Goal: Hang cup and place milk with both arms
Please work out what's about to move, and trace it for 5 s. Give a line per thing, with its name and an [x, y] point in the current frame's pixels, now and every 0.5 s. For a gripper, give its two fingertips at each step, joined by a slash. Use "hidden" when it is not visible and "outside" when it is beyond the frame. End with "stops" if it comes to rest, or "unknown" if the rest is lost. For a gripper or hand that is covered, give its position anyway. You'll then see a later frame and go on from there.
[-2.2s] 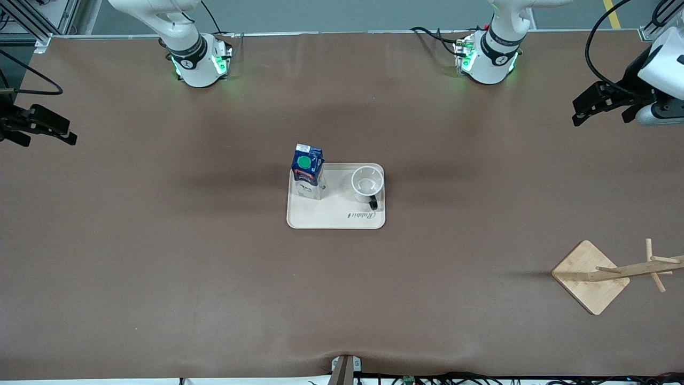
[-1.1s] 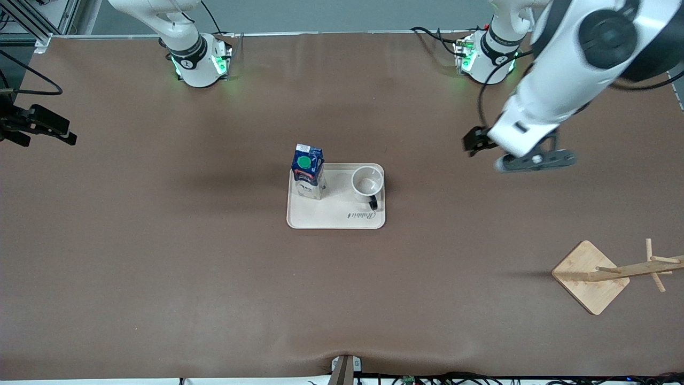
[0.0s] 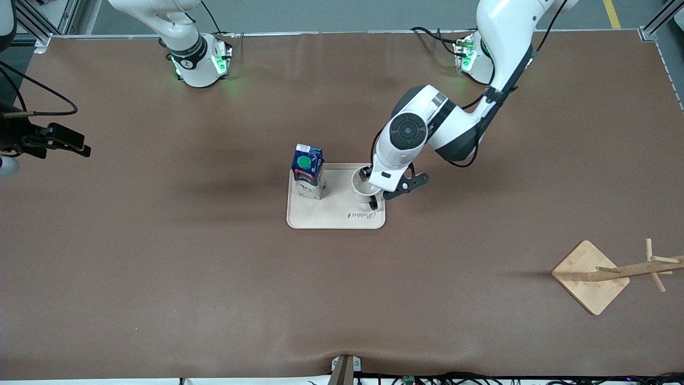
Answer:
white smiley mug: [368, 185] [368, 185] [366, 193] [410, 212] [463, 232] [525, 230] [587, 228] [627, 231] [636, 242] [637, 249] [638, 257]
robot's left gripper: [370, 175]/[394, 164] [369, 176]/[385, 167] [375, 181]/[377, 180] [401, 203]/[402, 202] [476, 218]/[478, 217] [568, 224]/[571, 223] [634, 214]/[637, 214] [644, 221]/[646, 220] [649, 231]/[651, 230] [653, 232]/[655, 231] [647, 236]/[657, 233]
robot's right gripper: [47, 154]/[88, 153] [66, 166]/[105, 165] [100, 177]/[135, 173] [147, 174]/[183, 172] [203, 170]/[239, 170] [244, 171]/[277, 174] [275, 164]/[308, 167] [284, 154]/[316, 158] [283, 150]/[314, 159] [291, 153]/[321, 162] [291, 158]/[319, 166]

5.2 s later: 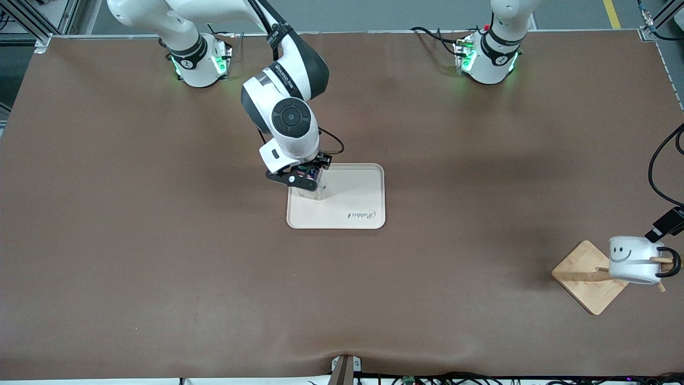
blue and white milk carton: [308, 172] [302, 175] [247, 185] [184, 197] [159, 192] [142, 184] [126, 178] [138, 179] [140, 179] [142, 176] [144, 173]
robot's left gripper: [651, 239]/[669, 233] [630, 231]/[659, 225] [614, 207]/[652, 204] [592, 190]/[630, 186] [576, 171]/[620, 168] [580, 145]/[626, 141] [577, 128]/[623, 124] [573, 128]/[617, 125] stops
robot's right gripper: [294, 160]/[317, 166] [290, 158]/[311, 165] [231, 167]/[254, 173] [153, 187]/[178, 191] [106, 187]/[130, 189] [100, 177]/[123, 178] [95, 170]/[118, 171] [108, 169]/[129, 171] [111, 168]/[132, 171] [114, 168]/[135, 171] [108, 168]/[138, 172]

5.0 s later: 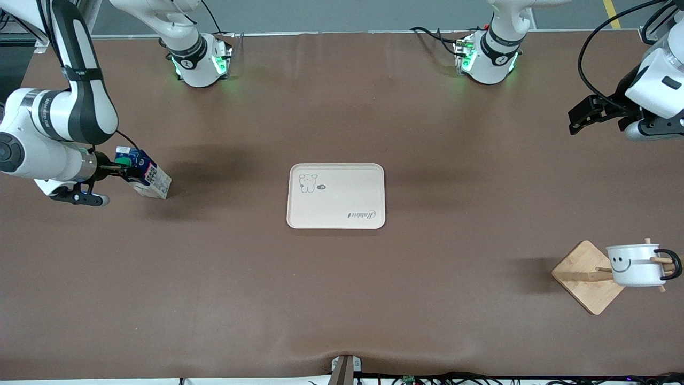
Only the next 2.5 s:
robot's right gripper: [108, 168]/[138, 172] [104, 171]/[135, 175] [78, 194]/[112, 197] [48, 178]/[85, 179] [28, 151]/[69, 148] [28, 135]/[69, 131]

